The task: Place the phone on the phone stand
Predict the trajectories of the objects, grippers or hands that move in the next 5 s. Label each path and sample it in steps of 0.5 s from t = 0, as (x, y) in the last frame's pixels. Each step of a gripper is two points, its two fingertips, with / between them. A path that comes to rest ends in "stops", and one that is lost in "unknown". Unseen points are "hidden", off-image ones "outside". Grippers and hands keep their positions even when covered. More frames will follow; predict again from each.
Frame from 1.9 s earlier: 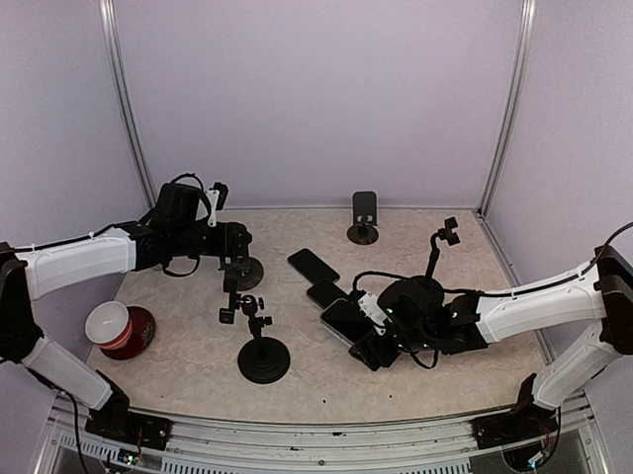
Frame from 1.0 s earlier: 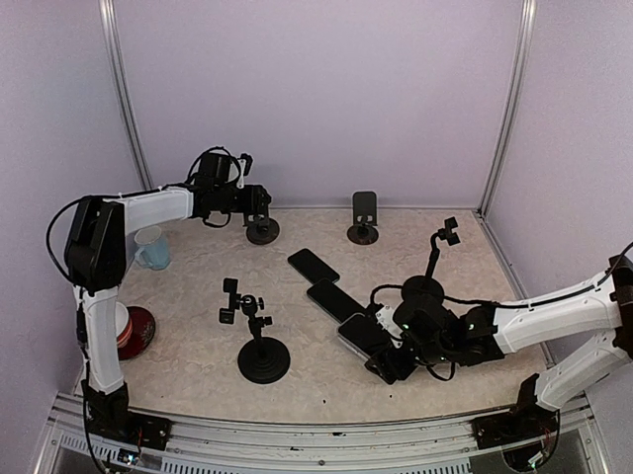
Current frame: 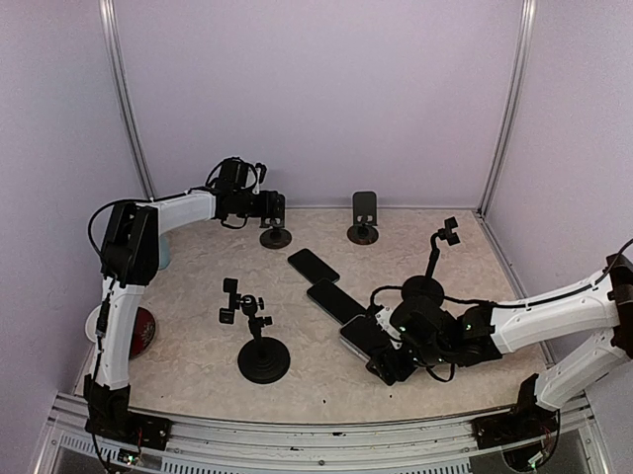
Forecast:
black phone with silver edge: (374, 342) (371, 344) (346, 344) (324, 345) stops
phone in light blue case: (374, 346) (371, 348) (347, 348) (325, 349) stops
robot's left gripper: (263, 208)/(284, 207) (260, 205)/(287, 202) (223, 189)/(253, 179) (202, 217)/(232, 205) (188, 219)/(219, 207) (172, 226)/(206, 217) (176, 245)/(209, 242) (176, 247)/(207, 242) (167, 242)/(198, 236) (166, 243)/(197, 236) (162, 243)/(192, 235)
robot's right gripper: (369, 366)/(392, 346) (367, 368)/(390, 347) (353, 376)/(375, 354) (320, 366)/(341, 343) (319, 366)/(340, 343) (324, 370)/(349, 341) (302, 348)/(330, 316) (300, 353)/(327, 323) (300, 346)/(327, 318) stops

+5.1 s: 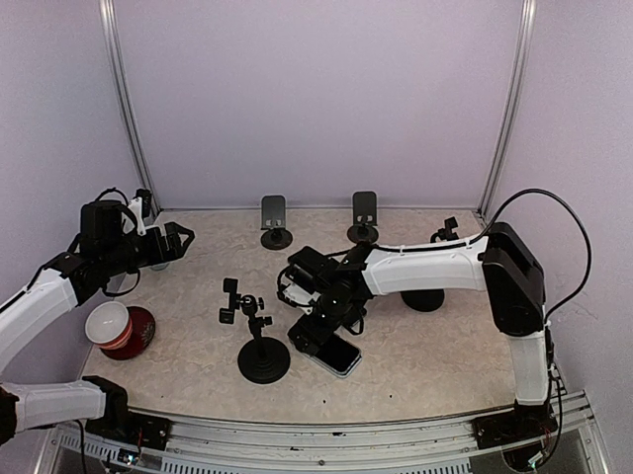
black phone with silver edge: (325, 347) (325, 345) (325, 344) (324, 343) (323, 328) (327, 308) (337, 287) (351, 263) (359, 245) (366, 230) (366, 216)
robot's right gripper: (300, 349)/(325, 321) (302, 352)/(327, 325) (304, 350)/(324, 329) (304, 347)/(324, 325) (302, 329)/(324, 307) (304, 306)/(329, 286) (314, 283)/(341, 267) (332, 257)/(361, 246) (340, 238)/(369, 230) (350, 221)/(379, 216) (350, 206)/(379, 202)

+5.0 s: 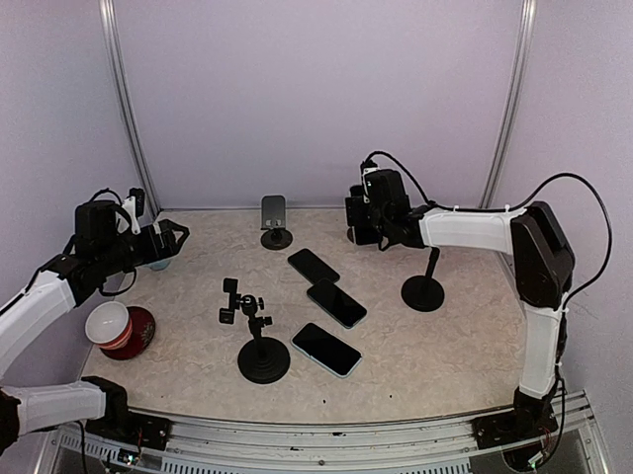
black phone with silver edge: (366, 214) (364, 199) (366, 187) (367, 189) (369, 189) (367, 193) (366, 195) stops
robot's left gripper: (158, 241)/(187, 231) (159, 239)/(188, 230) (167, 242)/(196, 234) (168, 243)/(198, 235) (169, 245)/(199, 237) (168, 245)/(198, 237) (168, 245)/(198, 237) (169, 245)/(198, 237) (169, 245)/(198, 237) (168, 244)/(197, 236) (158, 247)/(190, 239)
robot's right gripper: (352, 204)/(380, 201) (352, 187)/(379, 185) (353, 177)/(380, 177) (355, 180)/(381, 179) (359, 177)/(385, 177) (355, 181)/(381, 180) (355, 185)/(380, 184) (354, 189)/(379, 188) (353, 188)/(385, 187) (342, 168)/(377, 169) (331, 165)/(362, 173)

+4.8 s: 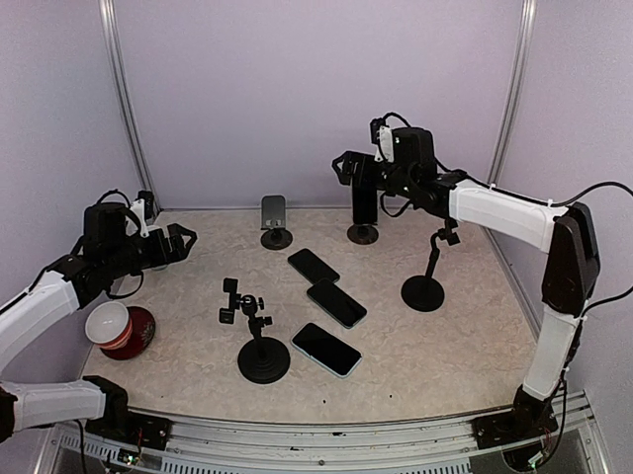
robot's left gripper: (164, 244)/(194, 236) (153, 247)/(186, 239) (153, 246)/(187, 239) (153, 245)/(187, 239) (152, 244)/(186, 237) (150, 243)/(184, 236) (176, 234)/(214, 226) (196, 245)/(239, 238) (192, 247)/(235, 238) (182, 250)/(225, 241) (180, 253)/(223, 245)
robot's right gripper: (335, 164)/(368, 170) (325, 160)/(349, 172) (320, 142)/(340, 159) (320, 146)/(338, 162) (322, 137)/(338, 155) (327, 165)/(347, 178) (331, 184)/(357, 189) (324, 223)/(351, 217) (314, 275)/(340, 256) (317, 320)/(340, 294) (319, 345)/(342, 317)

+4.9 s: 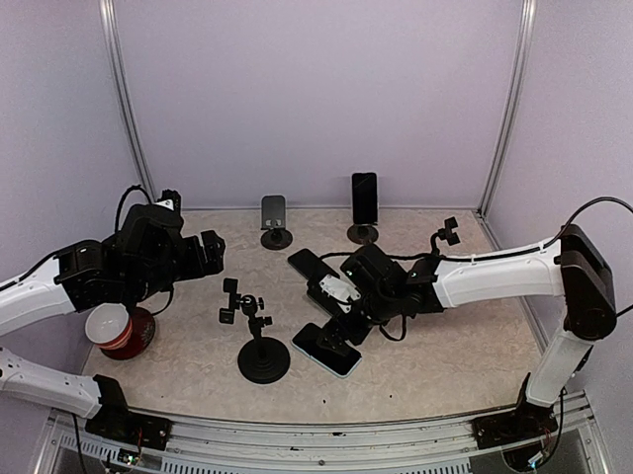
phone in light blue case: (326, 350) (326, 350) (326, 350) (327, 344) (330, 331) (332, 317) (334, 285) (341, 253) (345, 220) (337, 214) (325, 220)
robot's left gripper: (180, 252)/(223, 244) (176, 256)/(220, 248) (170, 255)/(213, 247) (168, 255)/(211, 247) (164, 253)/(208, 244) (165, 248)/(207, 238) (182, 236)/(221, 226) (210, 231)/(247, 220) (236, 228)/(270, 212) (249, 218)/(282, 198) (251, 214)/(280, 191)
robot's right gripper: (319, 345)/(342, 317) (320, 358)/(344, 330) (319, 370)/(344, 342) (321, 365)/(341, 344) (323, 363)/(343, 340) (328, 333)/(350, 309) (330, 300)/(355, 276) (336, 276)/(362, 252) (342, 243)/(370, 220) (328, 244)/(349, 221) (318, 242)/(336, 219)

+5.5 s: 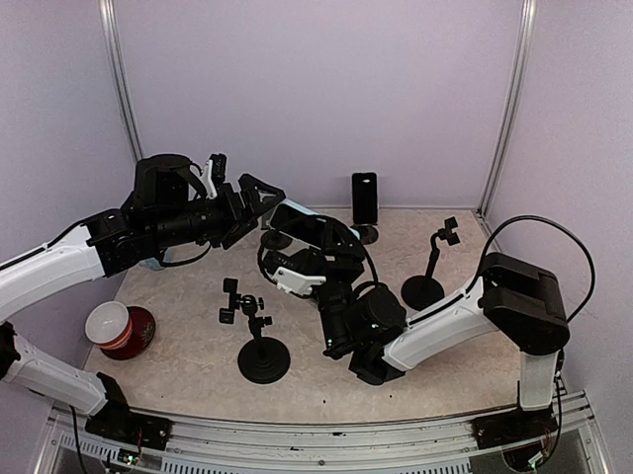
phone in light blue case: (315, 225) (310, 227) (305, 228) (302, 229) (301, 230) (281, 224) (262, 209) (250, 210) (241, 209) (239, 218) (237, 223)
robot's left gripper: (257, 221)/(283, 195) (272, 232)/(295, 202) (274, 237)/(295, 205) (276, 237)/(292, 211) (274, 238)/(289, 211) (250, 228)/(268, 205) (230, 210)/(251, 190) (217, 208)/(242, 192) (208, 205)/(234, 192) (208, 214)/(235, 203) (209, 221)/(233, 208)
robot's right gripper: (312, 246)/(330, 223) (311, 245)/(328, 222) (305, 249)/(319, 226) (304, 248)/(318, 226) (300, 251)/(319, 221) (304, 243)/(345, 210) (312, 292)/(351, 258) (326, 325)/(363, 294) (324, 330)/(360, 298) (336, 320)/(371, 290) (337, 330)/(371, 301)

